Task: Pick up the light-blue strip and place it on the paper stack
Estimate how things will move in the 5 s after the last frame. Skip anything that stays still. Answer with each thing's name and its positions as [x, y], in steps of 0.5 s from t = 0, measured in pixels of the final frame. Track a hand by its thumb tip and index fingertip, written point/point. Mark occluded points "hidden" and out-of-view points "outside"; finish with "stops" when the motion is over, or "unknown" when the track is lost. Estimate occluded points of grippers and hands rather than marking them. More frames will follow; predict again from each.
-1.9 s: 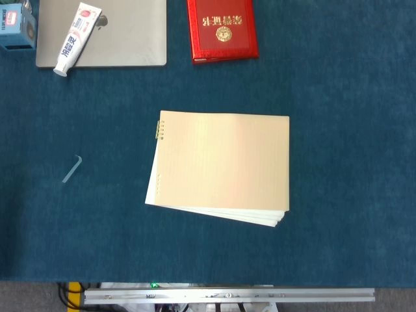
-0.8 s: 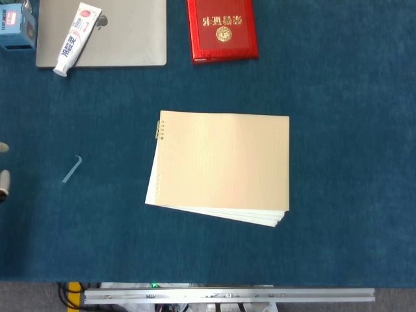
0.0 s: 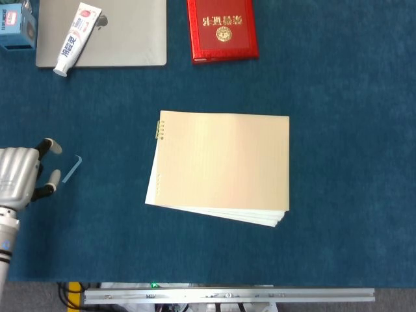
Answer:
light-blue strip: [73, 169] [73, 169] [73, 169] [73, 169] [73, 169] [73, 169] [73, 169] [71, 168] [72, 167] [87, 157] [128, 158]
silver five-fingered robot hand: [57, 172]/[60, 151] [68, 179]/[66, 162] [73, 181]/[69, 167] [75, 177]/[72, 164] [75, 178]/[71, 166] [76, 177]/[72, 167] [78, 175]/[73, 167] [74, 171]/[71, 167] [74, 169]/[72, 166] [89, 161]/[88, 157] [128, 162]/[129, 157]

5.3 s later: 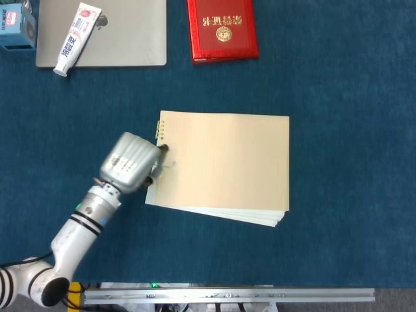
light-blue strip: [160, 165] [183, 171] [184, 169] [178, 171] [175, 177] [175, 186] [174, 189] [174, 189] [174, 190] [175, 191] [177, 193]
silver five-fingered robot hand: [158, 168]/[160, 163] [181, 174]/[184, 168] [182, 172]/[186, 167] [176, 175]/[180, 169] [172, 182]/[177, 175] [173, 191]/[178, 183] [173, 196]/[177, 186] [174, 196]/[179, 188] [178, 201]/[184, 192] [182, 204]/[187, 195] [185, 205]/[189, 196]

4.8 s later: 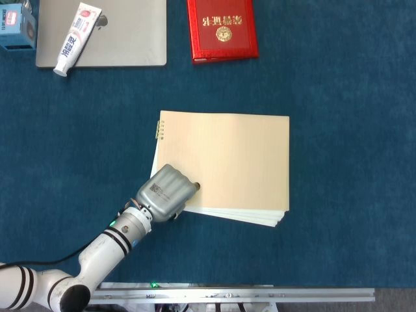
silver five-fingered robot hand: [183, 205]/[188, 196] [187, 205]/[190, 196] [190, 205]/[194, 196] [190, 205]/[194, 196] [192, 204]/[195, 195] [193, 205]/[197, 196] [194, 203]/[198, 194] [195, 204]/[198, 194] [193, 204]/[197, 195] [190, 201]/[195, 194] [188, 201]/[193, 193]

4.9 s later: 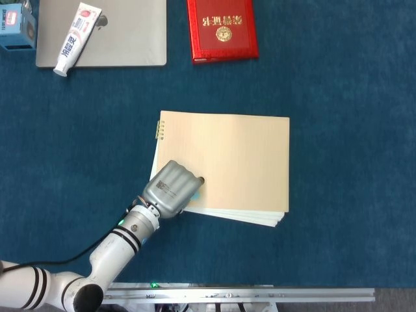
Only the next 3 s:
silver five-fingered robot hand: [188, 200]/[193, 192] [187, 203]/[192, 195] [186, 205]/[191, 196] [186, 204]/[193, 194] [178, 186]/[184, 176] [142, 155]/[148, 142] [95, 125]/[101, 109]

